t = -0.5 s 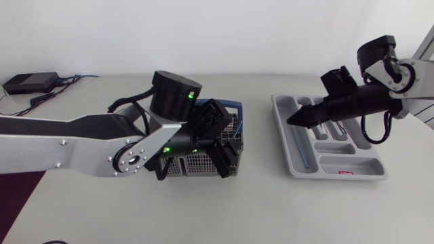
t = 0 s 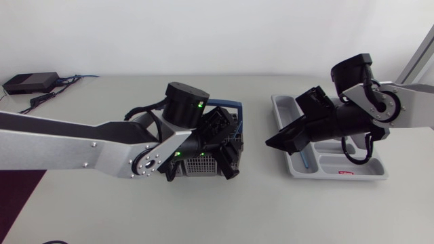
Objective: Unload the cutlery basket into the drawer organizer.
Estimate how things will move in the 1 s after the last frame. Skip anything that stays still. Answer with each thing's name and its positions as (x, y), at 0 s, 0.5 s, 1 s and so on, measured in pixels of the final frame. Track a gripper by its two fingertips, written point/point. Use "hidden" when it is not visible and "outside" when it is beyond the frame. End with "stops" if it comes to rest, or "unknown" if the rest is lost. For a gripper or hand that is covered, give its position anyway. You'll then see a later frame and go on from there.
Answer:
robot's left gripper: (233, 135)/(244, 153) (238, 131)/(244, 139) (238, 129)/(241, 133)
robot's right gripper: (264, 145)/(279, 135) (259, 151)/(273, 138) (257, 152)/(271, 139)

